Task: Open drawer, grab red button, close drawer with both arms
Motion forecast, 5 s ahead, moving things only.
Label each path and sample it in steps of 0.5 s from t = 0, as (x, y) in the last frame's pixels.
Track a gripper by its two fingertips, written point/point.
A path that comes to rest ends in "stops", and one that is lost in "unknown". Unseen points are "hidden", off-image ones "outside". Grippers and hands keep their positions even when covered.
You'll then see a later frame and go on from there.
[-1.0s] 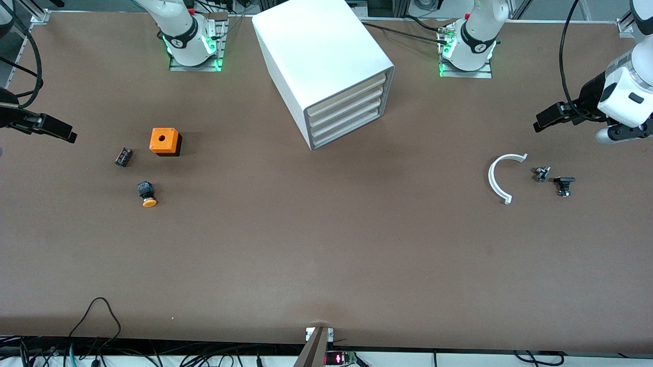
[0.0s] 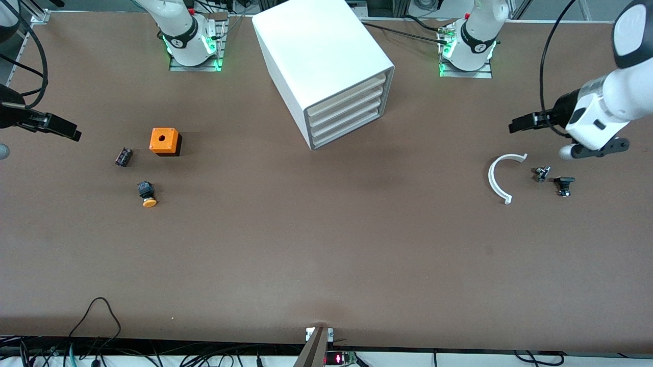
white drawer: (331, 82) (331, 82) (331, 82) (331, 82) (339, 94) (355, 118) (363, 131) stops
red push button: hidden hidden hidden hidden (338, 116) (349, 134) (357, 147) stops
robot's left gripper: (510, 129)/(542, 124) (433, 130)/(459, 129) (374, 118)/(391, 119) (355, 101)/(370, 106) (358, 100)/(364, 103) (392, 145)/(394, 147) (407, 161)/(419, 168) (499, 157)/(528, 172) (554, 119)/(594, 121) stops
robot's right gripper: (39, 129)/(78, 138) (65, 137)/(103, 143) (103, 147)/(141, 149) (147, 148)/(184, 144) (176, 151)/(213, 141) (247, 156)/(279, 137) (312, 159)/(330, 131) (344, 160)/(351, 131) (347, 164)/(347, 136) (351, 161)/(348, 134) (351, 159)/(350, 142)

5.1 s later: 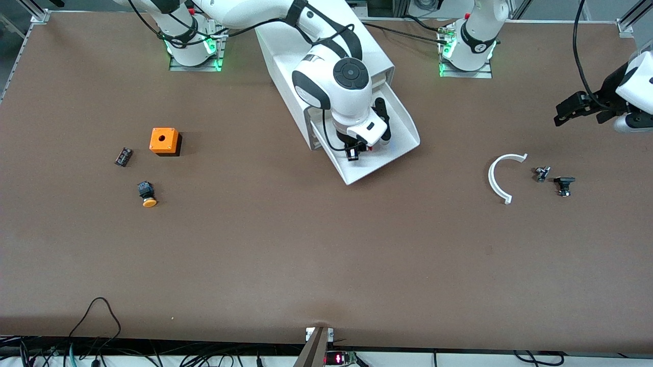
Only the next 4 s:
white drawer: (363, 131) (363, 131) (363, 131) (363, 131) (363, 131) (340, 96) (331, 83) stops
red push button: (357, 147) (361, 149) (310, 166) (250, 187) (190, 207) (176, 207) stops
robot's left gripper: (556, 123)/(595, 121) (548, 129)/(586, 127) (520, 151)/(553, 147) (437, 188)/(463, 178) (382, 169)/(405, 158) (357, 126)/(382, 119) (352, 111)/(378, 106) (392, 149)/(418, 143) (490, 159)/(523, 158)
robot's right gripper: (351, 159)/(349, 146) (352, 160)/(350, 149) (339, 167)/(341, 154) (248, 207)/(260, 197) (175, 199)/(190, 196) (168, 200)/(181, 198) (165, 202)/(181, 200) (154, 198)/(185, 199) (116, 181)/(153, 186)

